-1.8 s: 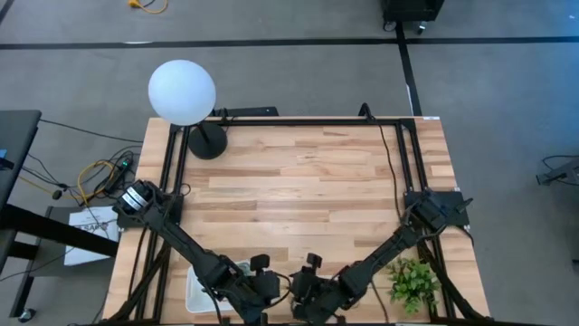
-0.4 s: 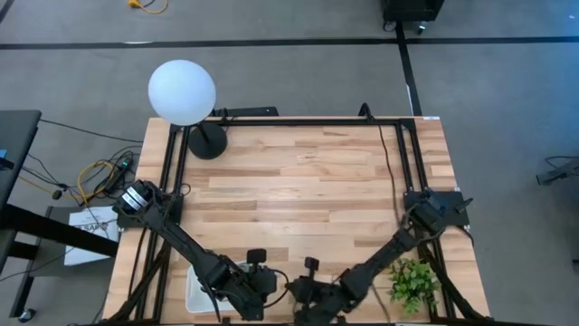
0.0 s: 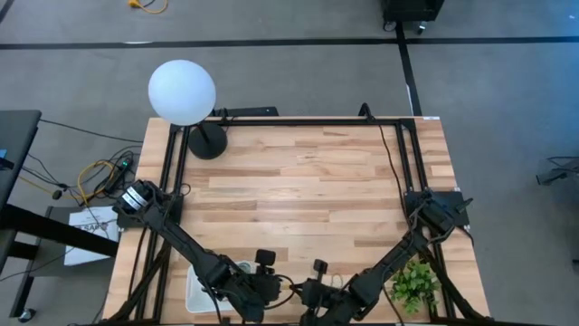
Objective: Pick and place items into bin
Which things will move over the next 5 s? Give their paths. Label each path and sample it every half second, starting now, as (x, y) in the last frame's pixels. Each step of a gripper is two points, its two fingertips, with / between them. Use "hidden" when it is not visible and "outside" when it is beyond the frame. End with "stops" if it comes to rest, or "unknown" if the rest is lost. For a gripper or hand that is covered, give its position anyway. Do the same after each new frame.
green rubber band: (337, 282) (337, 282) (337, 282) (337, 282) (337, 282) (337, 282) hidden (337, 281) (339, 280) (337, 278) (307, 269)
yellow rubber band: (287, 288) hidden hidden hidden hidden (223, 283) hidden hidden hidden hidden hidden
robot's left gripper: (283, 282)/(281, 291) (285, 281)/(283, 290) (285, 282)/(285, 283) (261, 287)/(261, 287) (214, 286)/(214, 286) (220, 279)/(221, 286) (228, 271)/(230, 280) (251, 276)/(252, 285) (256, 272)/(257, 282) (259, 272)/(261, 282) (267, 263)/(269, 272)
robot's right gripper: (290, 286)/(290, 286) (287, 287)/(287, 287) (284, 283)/(284, 282) (289, 285)/(291, 276) (300, 297)/(303, 286) (321, 293)/(326, 284) (332, 291)/(336, 284) (343, 305)/(346, 299) (339, 302)/(343, 295) (340, 302)/(343, 297) (305, 280)/(305, 280)

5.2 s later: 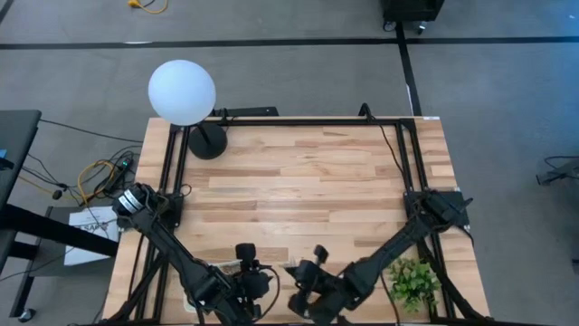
green rubber band: (288, 264) (260, 264) (260, 271) hidden hidden hidden hidden (215, 273) stops
robot's left gripper: (270, 267)/(271, 276) (271, 267)/(272, 276) (269, 274)/(269, 280) (271, 270)/(271, 277) (268, 279)/(268, 279) (218, 268)/(218, 268) (214, 279)/(216, 286) (207, 264)/(209, 271) (217, 228)/(219, 236) (221, 231)/(220, 239) (231, 206)/(229, 213)
robot's right gripper: (288, 271)/(288, 271) (270, 268)/(270, 268) (270, 275)/(270, 275) (265, 279)/(265, 279) (267, 281)/(267, 278) (282, 288)/(285, 279) (281, 287)/(284, 278) (295, 297)/(296, 288) (322, 276)/(319, 266) (353, 269)/(348, 260) (386, 239)/(379, 231)

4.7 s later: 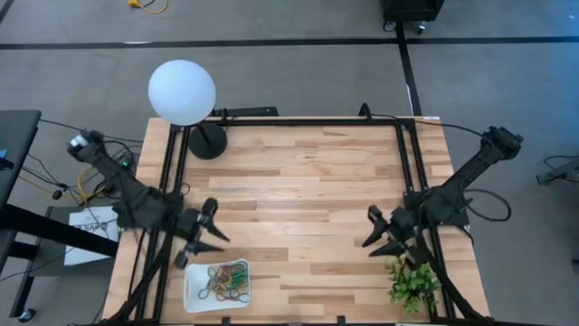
robot's left gripper: (230, 242)/(226, 251) (219, 199)/(216, 207) (196, 189)/(193, 197) (211, 207)/(207, 215) (217, 211)/(213, 218) (223, 212)/(220, 219) stops
robot's right gripper: (368, 256)/(362, 248) (390, 231)/(384, 224) (393, 229)/(387, 221) (389, 224)/(384, 216) (386, 227)/(381, 219) stops

